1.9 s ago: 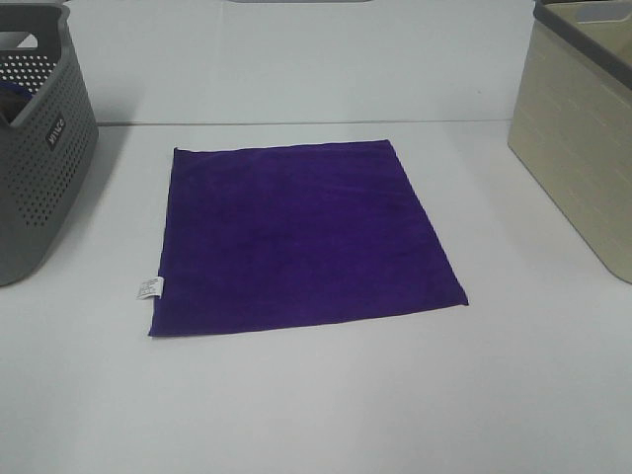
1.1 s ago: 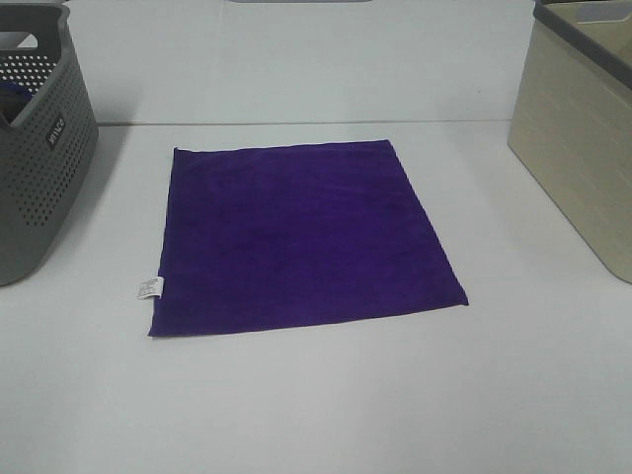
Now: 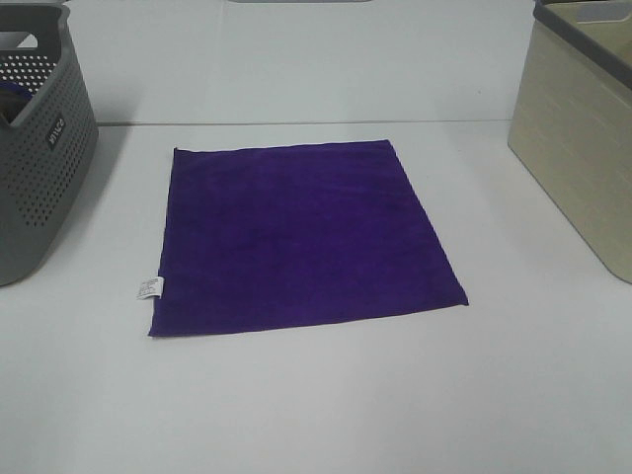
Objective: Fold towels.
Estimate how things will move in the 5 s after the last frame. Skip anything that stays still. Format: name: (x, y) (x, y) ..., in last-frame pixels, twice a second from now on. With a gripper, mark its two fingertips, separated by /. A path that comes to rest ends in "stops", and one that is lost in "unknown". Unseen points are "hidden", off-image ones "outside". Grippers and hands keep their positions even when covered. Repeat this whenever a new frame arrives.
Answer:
left gripper: outside outside outside outside outside outside (10, 280)/(40, 263) (44, 289)/(137, 273) (68, 301)/(155, 283) (92, 312)/(173, 291) (113, 310)/(195, 289)
right gripper: outside outside outside outside outside (583, 288)/(616, 304) (472, 267)/(546, 283) (447, 249)/(515, 265) (439, 250)/(506, 263) (431, 252)/(496, 262) (427, 263)/(490, 275)

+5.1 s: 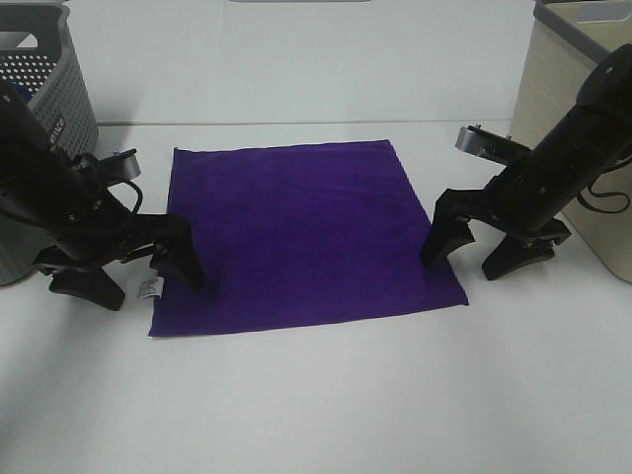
purple towel: (301, 239) (303, 239) (303, 243) (300, 254) (292, 235) (296, 203) (297, 193) stops
left gripper: (118, 309)/(201, 288) (168, 303)/(230, 295) (210, 306)/(239, 308) (203, 328)/(211, 326) (189, 295)/(197, 292) (201, 203)/(208, 201) (212, 176)/(219, 174) (212, 167)/(223, 164) (194, 169)/(216, 165) (166, 177)/(202, 171) (138, 186)/(188, 178)
right gripper: (426, 266)/(488, 278) (403, 273)/(449, 278) (400, 294)/(423, 292) (406, 317)/(415, 315) (401, 261)/(410, 259) (396, 178)/(404, 176) (385, 158)/(393, 157) (380, 157)/(398, 156) (380, 155)/(411, 154) (393, 159)/(428, 158) (405, 162)/(444, 161)

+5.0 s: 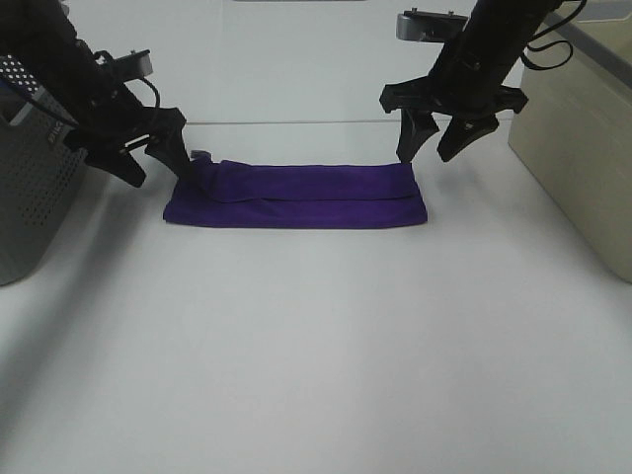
purple towel: (296, 196) (296, 196) (296, 196) (296, 196) (298, 196) (302, 197) (311, 198) (307, 196) (307, 193) (335, 194) (344, 192)
left gripper: (138, 186)/(188, 178) (155, 195)/(200, 180) (152, 196)/(197, 182) (147, 196)/(193, 184) (158, 195)/(206, 187) (181, 193)/(233, 190) (209, 196)/(248, 196) (229, 194)/(236, 192) (260, 177)/(267, 174) (328, 184)/(335, 181) (367, 164)/(388, 154)
right gripper: (405, 162)/(444, 161) (405, 162)/(444, 161) (406, 164)/(446, 163) (406, 166)/(448, 165) (407, 167)/(448, 166) (407, 167)/(448, 166) (407, 168)/(449, 167) (413, 163)/(455, 162) (418, 139)/(462, 137) (419, 116)/(463, 114) (423, 96)/(468, 94)

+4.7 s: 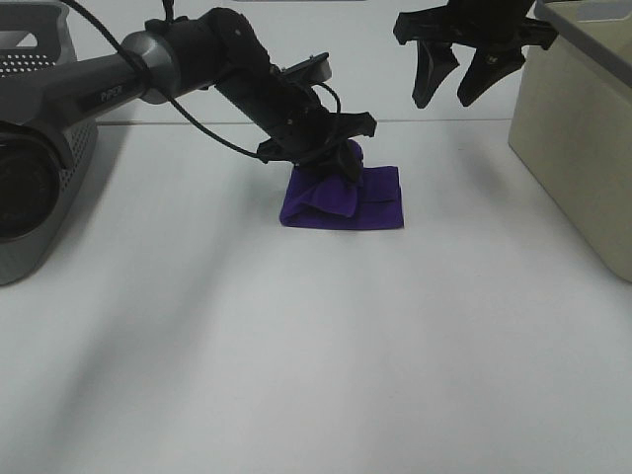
left gripper: (351, 182)/(357, 179) (382, 149)/(414, 132) (380, 133)/(423, 114) (378, 161)/(422, 147) (397, 183)/(439, 172) (384, 121)/(429, 108) (251, 83)/(301, 83) (175, 64)/(228, 71) outside outside outside
right gripper: (420, 108)/(464, 106) (426, 85)/(472, 84) (434, 58)/(481, 57) (437, 44)/(486, 43) (437, 43)/(486, 42) outside outside outside outside outside outside

